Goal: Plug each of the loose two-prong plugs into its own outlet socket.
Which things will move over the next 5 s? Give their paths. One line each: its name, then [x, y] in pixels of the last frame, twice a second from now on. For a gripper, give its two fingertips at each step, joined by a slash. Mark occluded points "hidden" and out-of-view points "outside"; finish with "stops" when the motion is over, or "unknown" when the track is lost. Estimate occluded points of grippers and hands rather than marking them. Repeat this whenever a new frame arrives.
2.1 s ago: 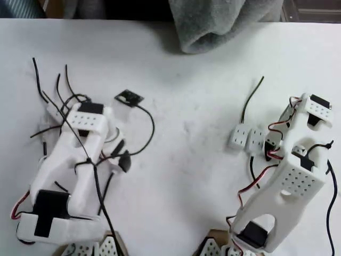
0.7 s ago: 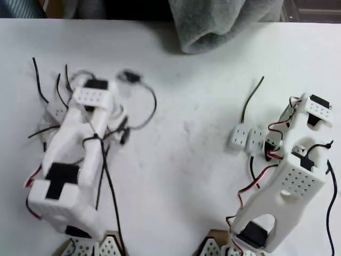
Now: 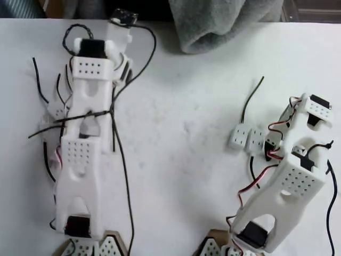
white outlet socket with black cord: [116, 81] [120, 85] [123, 88] stops
white outlet socket with black cord: [58, 112] hidden hidden [58, 112] [58, 112] [58, 112] [52, 111] [48, 113] [44, 116] [46, 123] [46, 125]
left gripper: [112, 81]/[127, 85] [102, 74]/[117, 78] [87, 63]/[103, 66] [43, 90]/[59, 94] [31, 107]/[49, 112] [46, 110]/[66, 110] [46, 111]/[59, 112] [42, 114]/[54, 117] [38, 119]/[50, 122] [41, 128]/[54, 133] [41, 132]/[55, 137]

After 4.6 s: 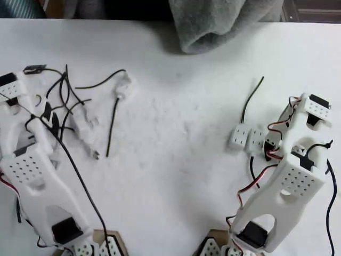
white outlet socket with black cord: [123, 88] [123, 88] [123, 88] [123, 88] [138, 91] stops
white two-prong plug with black cord: [127, 77] [127, 77] [127, 77] [128, 77] [147, 91] [152, 92] stops
white outlet socket with black cord: [47, 125] [46, 125] [46, 119] [63, 109] [130, 113] [155, 141] [158, 141] [158, 145] [158, 146] [167, 157] [167, 157]
left gripper: [42, 131]/[56, 135] [41, 133]/[55, 138] [41, 127]/[54, 133] [56, 119]/[68, 125] [117, 125]/[128, 134] [148, 147]/[159, 155] [149, 142]/[163, 151] [140, 135]/[154, 143] [141, 137]/[154, 145] [159, 154]/[174, 165] [128, 115]/[143, 124]

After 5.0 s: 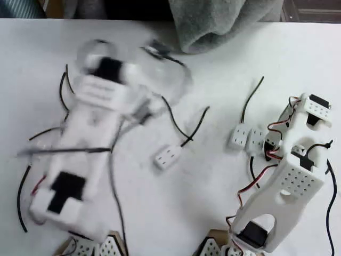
left gripper: [128, 115]/[143, 124] [74, 133]/[92, 136] [39, 147]/[58, 148] [32, 155]/[50, 156] [29, 155]/[43, 157] [32, 157]/[48, 162] [34, 156]/[48, 161] [35, 153]/[50, 155] [37, 152]/[54, 154] [39, 154]/[56, 156] [40, 154]/[54, 155]

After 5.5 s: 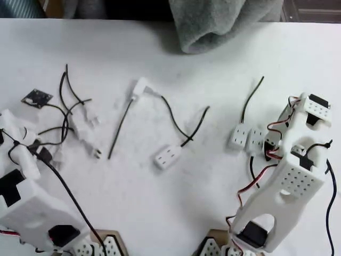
white two-prong plug with black cord: hidden hidden hidden hidden hidden hidden [101, 122] [131, 118] [142, 124] [154, 130] [168, 138]
left gripper: [35, 158]/[51, 161] [35, 158]/[51, 161] [38, 153]/[51, 155] [43, 149]/[53, 150] [46, 150]/[57, 150] [56, 144]/[69, 145] [91, 121]/[112, 125] [122, 114]/[144, 118] [134, 120]/[154, 125] [145, 126]/[164, 132] [161, 134]/[177, 143]
right gripper: [267, 160]/[272, 161] [267, 160]/[272, 161] [267, 160]/[272, 161] [267, 160]/[272, 161] [267, 160]/[272, 161] [267, 160]/[272, 161] [263, 159]/[267, 160] [254, 155]/[261, 155] [239, 139]/[260, 136] [225, 123]/[259, 116] [187, 124]/[206, 120]

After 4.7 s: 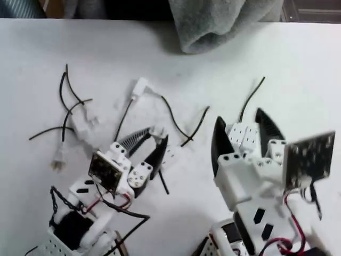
white two-prong plug with black cord: [158, 132] [175, 142] [177, 142] [174, 145] [173, 144] [169, 141] [168, 140] [166, 138] [167, 137] [168, 135] [170, 137]
left gripper: [150, 128]/[168, 135] [169, 138]/[183, 148] [170, 139]/[184, 149] [171, 139]/[184, 150] [168, 137]/[182, 148] [165, 135]/[178, 145] [164, 133]/[177, 143] [162, 132]/[175, 141] [162, 133]/[174, 140] [162, 133]/[174, 140] [160, 133]/[171, 138]
right gripper: [219, 117]/[259, 108] [166, 129]/[170, 127] [168, 126]/[172, 124] [190, 110]/[193, 108] [187, 109]/[190, 107] [174, 117]/[178, 116] [183, 112]/[186, 110] [172, 113]/[175, 112] [176, 111]/[179, 109] [179, 109]/[183, 107] [187, 107]/[190, 105]

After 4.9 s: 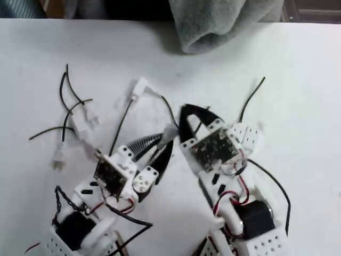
white two-prong plug with black cord: [169, 134] [173, 150] [177, 166] [179, 172] [179, 172] hidden hidden [179, 172] stops
left gripper: [163, 134]/[173, 139] [150, 129]/[164, 134] [138, 123]/[155, 129] [150, 140]/[169, 149] [163, 162]/[180, 172] [168, 176]/[182, 189] [168, 173]/[182, 186] [168, 171]/[182, 184] [171, 169]/[186, 181] [174, 168]/[188, 180] [174, 170]/[188, 182]
right gripper: [182, 107]/[186, 105] [204, 108]/[207, 106] [225, 109]/[229, 108] [246, 115]/[250, 114] [261, 116]/[265, 115] stops

